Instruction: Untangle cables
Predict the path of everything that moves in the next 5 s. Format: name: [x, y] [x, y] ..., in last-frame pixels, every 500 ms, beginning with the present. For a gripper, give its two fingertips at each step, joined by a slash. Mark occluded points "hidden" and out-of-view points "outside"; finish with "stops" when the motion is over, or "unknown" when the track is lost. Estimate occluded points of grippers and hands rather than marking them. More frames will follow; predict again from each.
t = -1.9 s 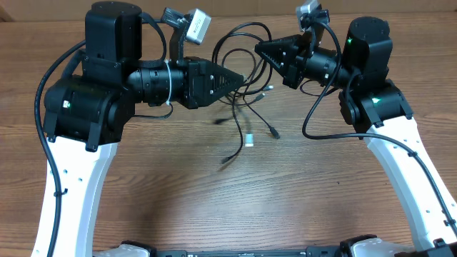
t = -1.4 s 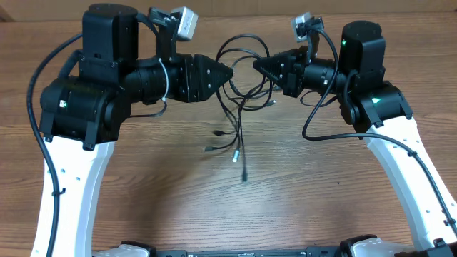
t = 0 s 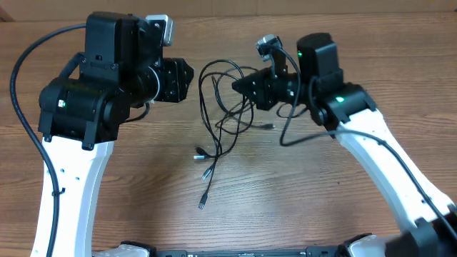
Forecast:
black cable with silver-tipped plug: [221, 114] [214, 96] [214, 94] [211, 96] [210, 125] [215, 145] [218, 148] [218, 148] [216, 149] [213, 143] [220, 125]
thin black USB cable: [227, 127] [220, 111] [220, 111] [221, 112] [222, 114] [224, 112] [225, 111] stops
robot's left gripper: [174, 72]/[191, 72] [182, 93]/[193, 93] [188, 97]/[200, 98] [202, 92]/[213, 97] [205, 98]/[216, 104] [206, 103]/[217, 109] [211, 108]/[222, 114] [213, 113]/[224, 119] stops
robot's right gripper: [235, 84]/[235, 84] [211, 61]/[211, 61] [208, 57]/[208, 57] [207, 55]/[207, 55] [198, 67]/[218, 68] [226, 106]/[251, 96] [246, 137]/[269, 116] [246, 144]/[264, 126] [252, 148]/[252, 148] [245, 136]/[245, 136] [240, 99]/[240, 99]

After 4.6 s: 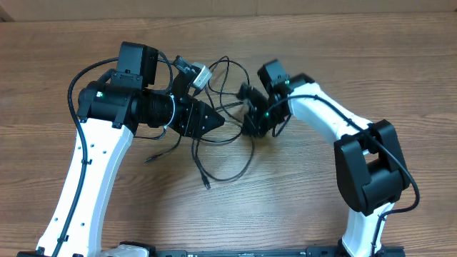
black cable with silver-tipped plug: [213, 141] [221, 121] [232, 89] [240, 74] [234, 74] [234, 86] [237, 99] [261, 85] [291, 50] [282, 48] [270, 48]
robot's left gripper: [212, 115]/[224, 121] [212, 115]/[224, 121] [212, 114]/[224, 120] [208, 112]/[220, 119] [201, 106]/[214, 112] [203, 107]/[215, 112] [204, 107]/[217, 112] [204, 108]/[217, 113] [205, 102]/[218, 108] [225, 93]/[235, 102] [260, 100]/[269, 112]
robot's right gripper: [244, 129]/[244, 129] [242, 91]/[242, 91] [246, 37]/[246, 37] [260, 14]/[260, 14] [238, 17]/[238, 17] [260, 37]/[260, 37] [237, 111]/[237, 111] [272, 27]/[272, 27] outside outside outside

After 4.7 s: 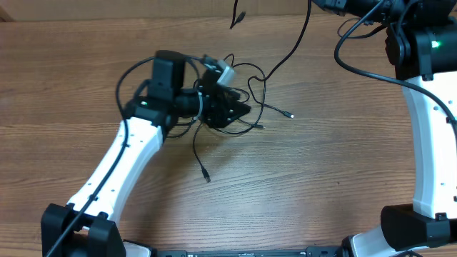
black cable with silver-tipped plug: [278, 46] [264, 50] [249, 53] [234, 56] [231, 57] [248, 61] [258, 60] [261, 57] [264, 54] [268, 51] [257, 57]
robot's left gripper: [241, 98]/[251, 109] [255, 100]/[266, 112] [241, 95]/[255, 106] [233, 80]/[246, 88] [236, 86]/[251, 95] [236, 92]/[250, 102] [237, 90]/[251, 100] [246, 90]/[259, 101] [261, 93]/[270, 107] [272, 100]/[275, 118] [269, 107]/[269, 107]
robot's right gripper: outside outside outside [217, 21]/[217, 21] [220, 12]/[220, 12] outside outside outside outside outside outside

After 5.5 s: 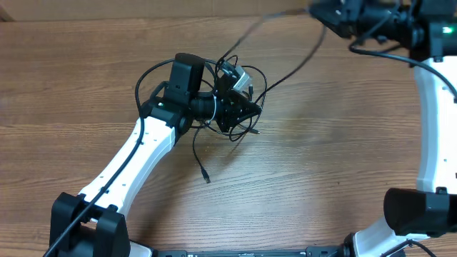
black cable with silver-tipped plug: [266, 70] [261, 84] [232, 75] [220, 76] [204, 130] [186, 154] [183, 148] [179, 140] [176, 126] [188, 125] [198, 157]
robot's left gripper: [259, 110]/[259, 110] [263, 101]/[263, 101] [233, 58]/[234, 58] [234, 58]/[234, 58] [236, 63]/[237, 63] [238, 68]/[240, 67] [192, 109]/[198, 106] [168, 144]/[176, 143] [176, 146]/[176, 146] [181, 97]/[182, 97] [207, 126]/[209, 127]
robot's right gripper: [315, 17]/[315, 17] [312, 71]/[312, 71] [280, 97]/[287, 95] [258, 104]/[262, 93] [258, 99]/[262, 84] [260, 101]/[267, 83] [261, 104]/[270, 88] [257, 105]/[266, 91] [256, 105]/[266, 91] [251, 111]/[258, 89] [237, 99]/[239, 66]

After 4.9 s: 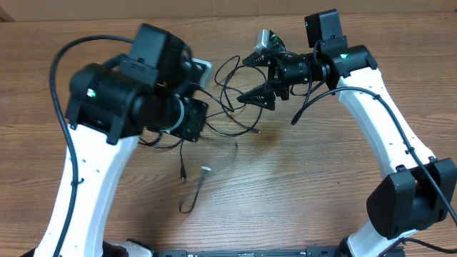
black cable with silver-tipped plug: [191, 153] [218, 168] [218, 168] [218, 168] [217, 167] [217, 167] [209, 160] [197, 149] [197, 145] stops
robot's left gripper: [201, 123]/[203, 124] [200, 118]/[205, 120] [211, 129]/[215, 130] [212, 128]/[217, 129] [212, 127]/[219, 128] [212, 127]/[219, 128] [212, 126]/[220, 127] [212, 125]/[221, 127] [211, 120]/[226, 124] [212, 119]/[229, 123] [215, 119]/[235, 124]
robot's right gripper: [239, 98]/[242, 64] [238, 94]/[247, 66] [257, 107]/[278, 99] [258, 139]/[286, 140] [243, 163]/[270, 162] [255, 180]/[276, 181] [258, 191]/[258, 191] [239, 168]/[239, 168] [230, 99]/[230, 99] [233, 131]/[254, 131] [241, 150]/[263, 146]

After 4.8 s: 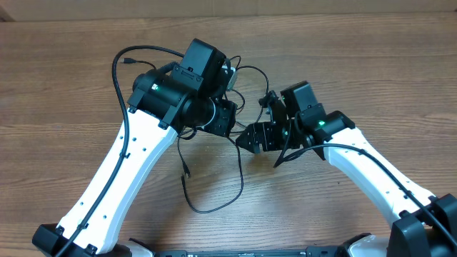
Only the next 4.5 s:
black cable with silver-tipped plug: [198, 145] [198, 145] [198, 145] [198, 145] [198, 145] [198, 141] [187, 121] [256, 71] [320, 94] [330, 109]
robot's left gripper: [214, 118]/[233, 123] [215, 119]/[235, 124] [215, 119]/[236, 124] [209, 115]/[231, 119] [183, 107]/[207, 105] [183, 107]/[208, 105] [181, 107]/[210, 105] [180, 107]/[211, 105] [180, 108]/[212, 106] [185, 109]/[225, 107]
robot's right gripper: [238, 143]/[259, 140] [243, 157]/[262, 153] [232, 171]/[249, 165] [234, 171]/[250, 166] [239, 170]/[246, 167] [237, 169]/[237, 169] [216, 122]/[216, 122] [271, 16]/[271, 16] outside outside

